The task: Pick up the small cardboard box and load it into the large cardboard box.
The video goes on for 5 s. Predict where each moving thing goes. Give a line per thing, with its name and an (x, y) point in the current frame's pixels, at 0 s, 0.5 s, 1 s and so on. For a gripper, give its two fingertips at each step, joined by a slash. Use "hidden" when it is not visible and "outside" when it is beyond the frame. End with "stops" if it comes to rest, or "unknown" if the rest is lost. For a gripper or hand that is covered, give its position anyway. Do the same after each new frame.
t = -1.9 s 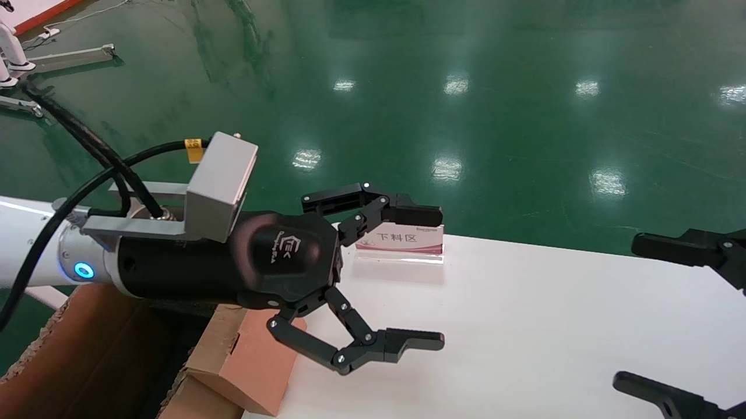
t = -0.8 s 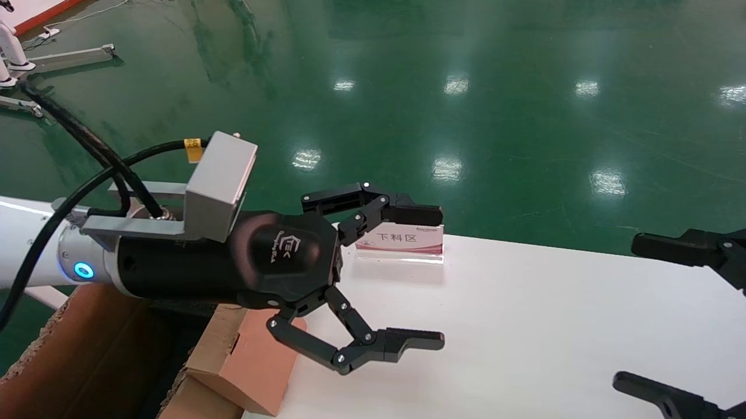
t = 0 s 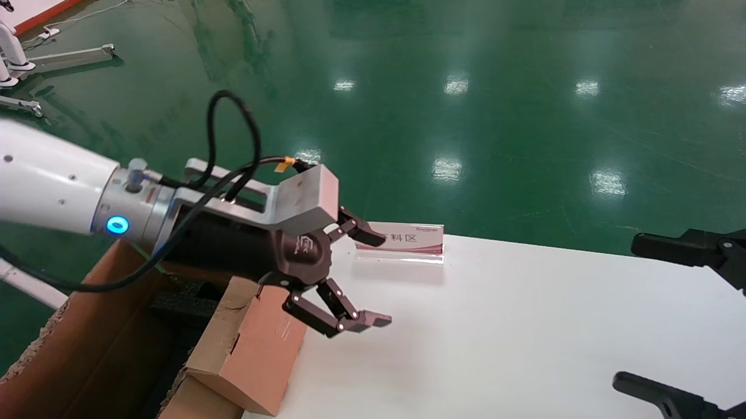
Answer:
robot's left gripper: (379, 313)/(379, 250) (354, 293)/(345, 241) (320, 291)/(305, 245) (286, 298)/(267, 254) (247, 318)/(223, 277) (234, 340)/(205, 303) (243, 352)/(213, 319) (255, 342)/(225, 312) (266, 336)/(236, 308) stops

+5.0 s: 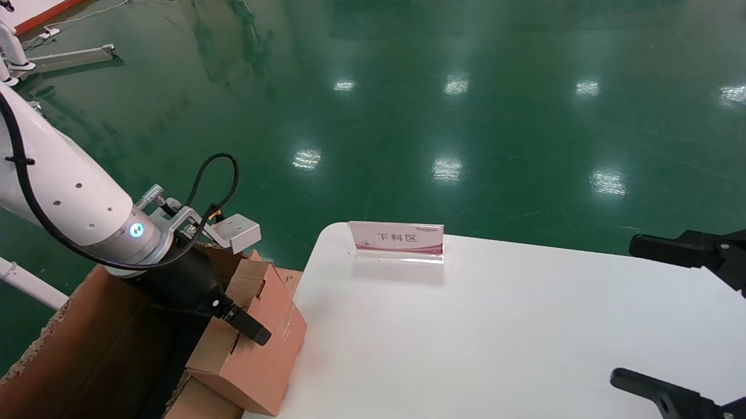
small cardboard box: (247, 336) (249, 335) (250, 332) (274, 273) (244, 158) (203, 176) (138, 240) (38, 301) (32, 323) (55, 340) (70, 354)
robot's left gripper: (268, 335)/(240, 309) (266, 333)/(246, 314) (267, 324)/(254, 311) (283, 268)/(275, 260) (249, 161)/(239, 152) (214, 151)/(203, 142) (153, 253)/(141, 243) (38, 293)/(21, 282) (30, 309)/(15, 300) (53, 326)/(40, 320) (73, 340)/(62, 335)
robot's right gripper: (621, 381)/(634, 242) (612, 366)/(625, 248) (599, 332)/(606, 268) (595, 306)/(597, 289) (595, 301)/(596, 294) (595, 304)/(597, 291) (597, 323)/(603, 275) (608, 358)/(620, 253) (620, 379)/(633, 242) stops

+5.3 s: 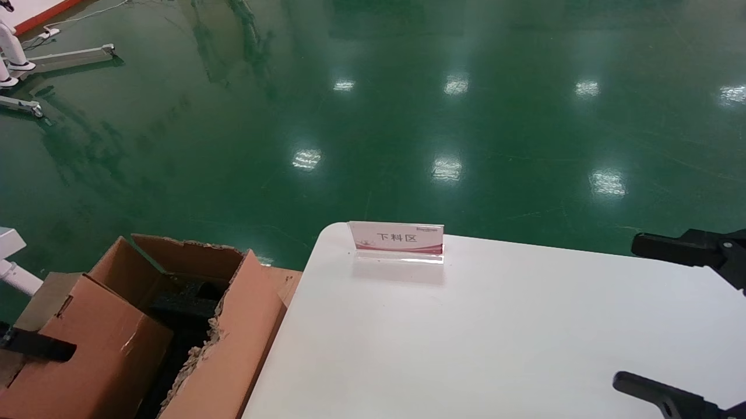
small cardboard box: (77, 361) (66, 361) (70, 356) (74, 351) (77, 354) (80, 362) (81, 368) (82, 375) (117, 384) (139, 390) (139, 390)
robot's left gripper: (75, 347)/(64, 342) (66, 345)/(54, 341) (72, 333)/(60, 329) (83, 332)/(71, 328) (81, 338)/(70, 333) (85, 349)/(73, 345) (85, 359)/(73, 356) (86, 361)/(70, 357) (97, 355)/(66, 346) (131, 318)/(101, 298) (166, 296)/(150, 262)

